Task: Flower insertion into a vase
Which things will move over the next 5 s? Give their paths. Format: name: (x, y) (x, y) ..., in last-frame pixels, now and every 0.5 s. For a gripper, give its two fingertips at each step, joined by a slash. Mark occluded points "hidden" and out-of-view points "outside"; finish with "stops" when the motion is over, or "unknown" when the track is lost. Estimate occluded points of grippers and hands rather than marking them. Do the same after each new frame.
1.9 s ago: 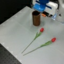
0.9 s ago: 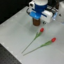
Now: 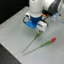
red tulip: (34, 40) (34, 40) (34, 40) (34, 40) (34, 40) (34, 40) (34, 40) (33, 40) (33, 37) (34, 28) (36, 22)
gripper: (33, 27)/(40, 31) (31, 31)/(38, 35) (31, 32)/(38, 36) (31, 35)/(38, 39) (31, 36)/(38, 40) (31, 38)/(38, 42) (31, 40)/(36, 42) (32, 41)/(32, 41) (33, 40)/(33, 40) (34, 28)/(34, 29) (35, 23)/(36, 23)

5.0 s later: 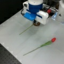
red tulip: (36, 22) (36, 19) (36, 16) (34, 12) (33, 6) (35, 1) (40, 0) (41, 0) (43, 0) (44, 0) (42, 0)
gripper: (35, 23)/(36, 23) (35, 20)/(36, 20) (36, 16)/(36, 16) (34, 15)/(34, 15) (31, 7)/(32, 7) outside outside outside outside outside outside

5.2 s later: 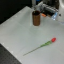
red tulip: (41, 0) (40, 0) (40, 0) (40, 2) (40, 4) (40, 7) (39, 8) stops
gripper: outside outside outside outside (41, 5)/(41, 5) (39, 7)/(39, 8) (38, 9)/(39, 9) (36, 8)/(40, 10) (32, 5)/(39, 8) (32, 8)/(39, 12) (35, 10)/(42, 15)

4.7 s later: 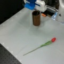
gripper: (33, 9)/(40, 13) (37, 12)/(45, 16) (38, 20)/(47, 24) (37, 28)/(46, 32) (35, 34)/(44, 38) (36, 36)/(44, 41) (37, 38)/(44, 43) (36, 41)/(43, 46) (35, 43)/(42, 48) (34, 44)/(41, 49) (35, 45)/(42, 50)

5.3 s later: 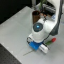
red tulip: (40, 47) (40, 47) (41, 45) (44, 39) (46, 31) (46, 23) (45, 13) (43, 5) (43, 1) (44, 1) (44, 0)
gripper: (36, 45)/(42, 51) (37, 47)/(39, 49) (39, 46)/(40, 47) (43, 40)/(43, 41) (45, 32)/(45, 33) (45, 23)/(45, 24) (44, 13)/(44, 14) (43, 5)/(43, 5) outside outside outside

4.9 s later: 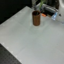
red tulip: (44, 0) (44, 0) (45, 0) (42, 0) (41, 0) (41, 0) (41, 1) (41, 3) (41, 5) (40, 7) (40, 8)
gripper: outside outside outside outside outside outside outside outside/(41, 0) (41, 4)/(41, 4) (40, 6)/(40, 6) (40, 7)/(40, 7)

